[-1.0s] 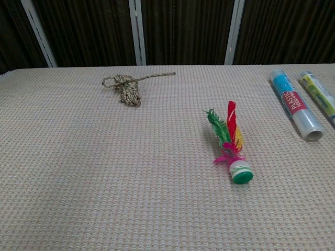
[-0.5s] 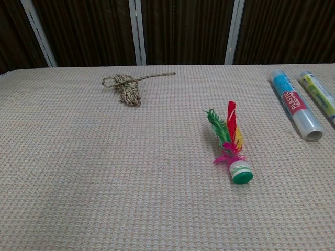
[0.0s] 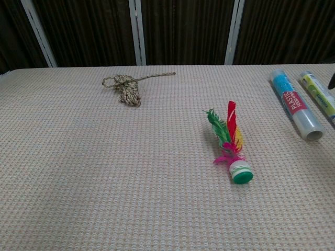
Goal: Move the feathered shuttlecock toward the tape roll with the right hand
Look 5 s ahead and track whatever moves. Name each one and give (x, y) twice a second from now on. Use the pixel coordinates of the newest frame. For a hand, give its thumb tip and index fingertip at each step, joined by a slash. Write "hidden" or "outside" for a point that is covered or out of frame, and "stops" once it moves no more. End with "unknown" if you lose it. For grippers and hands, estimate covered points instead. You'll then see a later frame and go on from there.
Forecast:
colorful feathered shuttlecock: (231, 145) (231, 145) (226, 148) (217, 147) (216, 148) (216, 149) (213, 144) (218, 120) (282, 97) (303, 138) (306, 137)
right five-fingered robot hand: outside (284, 136)/(254, 115) (258, 148)/(226, 133) (247, 141)/(214, 129) (236, 145)/(203, 133) (227, 150)/(201, 141) (221, 144)/(210, 138) (224, 117)/(226, 109) (270, 86)/(276, 75) (289, 109)/(289, 91) (305, 110)/(256, 50)

